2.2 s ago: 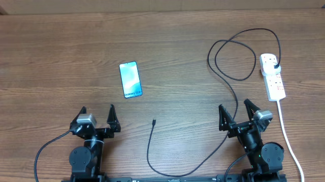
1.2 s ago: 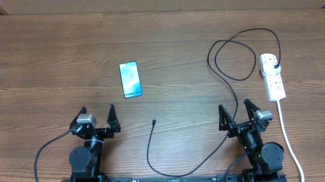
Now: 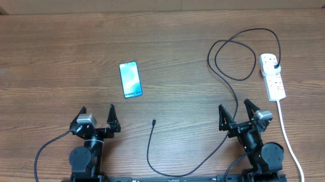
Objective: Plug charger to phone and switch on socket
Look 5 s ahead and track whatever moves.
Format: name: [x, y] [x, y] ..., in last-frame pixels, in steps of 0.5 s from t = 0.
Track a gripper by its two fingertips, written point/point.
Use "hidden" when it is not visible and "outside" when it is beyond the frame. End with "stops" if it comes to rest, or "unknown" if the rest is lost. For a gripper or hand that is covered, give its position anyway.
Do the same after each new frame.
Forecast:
robot's left gripper: [86, 108]/[112, 106] [86, 108]/[112, 106] [86, 108]/[112, 106] [86, 108]/[112, 106] [86, 108]/[112, 106] [86, 108]/[112, 106] [86, 108]/[112, 106] [87, 108]/[112, 106] [94, 109]/[118, 108] [97, 109]/[121, 106] [96, 76]/[122, 72]

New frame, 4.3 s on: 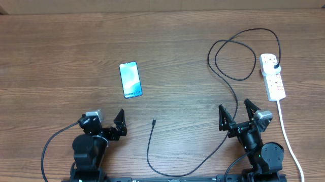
blue-screen smartphone: [131, 79] [131, 79] [131, 79] [131, 79] [131, 79] [131, 79] [131, 89] [132, 99] stops
robot's left gripper: [99, 113]/[122, 111] [91, 90]/[118, 87] [116, 69]/[120, 68] [117, 82]/[140, 77] [119, 86]/[141, 82] [120, 84]/[141, 80] [123, 90]/[139, 86] [123, 102]/[142, 99] [125, 99]/[147, 95] stops

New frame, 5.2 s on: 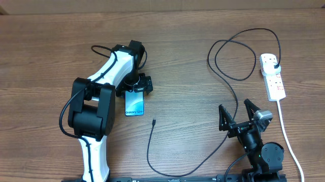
robot's right gripper: [222, 106]/[245, 100] [221, 106]/[245, 100] [222, 106]/[245, 100] [222, 106]/[245, 100] [224, 104]/[248, 101] [221, 106]/[241, 105] [228, 98]/[250, 102] [218, 98]/[238, 103] [206, 106]/[225, 114] [200, 110]/[217, 120] [190, 113]/[207, 120]

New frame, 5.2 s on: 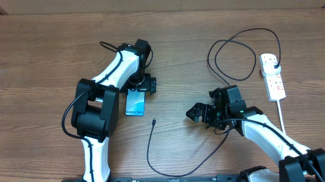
blue-screen smartphone: [136, 98] [136, 99] [136, 99] [139, 102] [151, 101] [162, 100] [168, 99] [169, 98] [173, 89] [178, 76] [179, 74]
robot's left gripper: [128, 94]/[151, 94] [127, 95]/[149, 95] [129, 96]/[147, 96] [127, 102]/[144, 102] [141, 92]/[158, 91] [158, 97]/[173, 93] [163, 97]/[178, 95] [163, 97]/[178, 94] [173, 86]/[183, 83] [180, 69]/[181, 66] [183, 68]/[183, 67]
robot's right gripper: [188, 114]/[206, 120] [188, 114]/[206, 120] [188, 114]/[207, 120] [186, 114]/[203, 120] [177, 110]/[187, 115] [162, 116]/[174, 118] [163, 107]/[174, 108] [169, 106]/[169, 106] [173, 93]/[173, 93] [179, 82]/[179, 82] [179, 82]/[179, 82]

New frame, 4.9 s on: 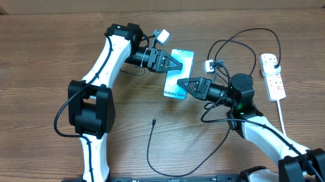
blue-screen smartphone: [179, 74] [179, 74] [173, 80] [165, 90] [156, 100] [155, 103] [160, 101] [165, 99] [165, 102] stops
robot's left gripper: [182, 68]/[182, 66] [184, 69]/[184, 68] [185, 71]/[185, 71] [158, 86]/[158, 86] [157, 94]/[159, 94] [156, 99]/[156, 99] [169, 93]/[169, 93] [172, 98]/[173, 98] [173, 102]/[173, 102] stops
robot's right gripper: [179, 82]/[179, 82] [179, 82]/[179, 82] [178, 83]/[180, 84] [186, 101]/[198, 111] [193, 107]/[208, 117] stops

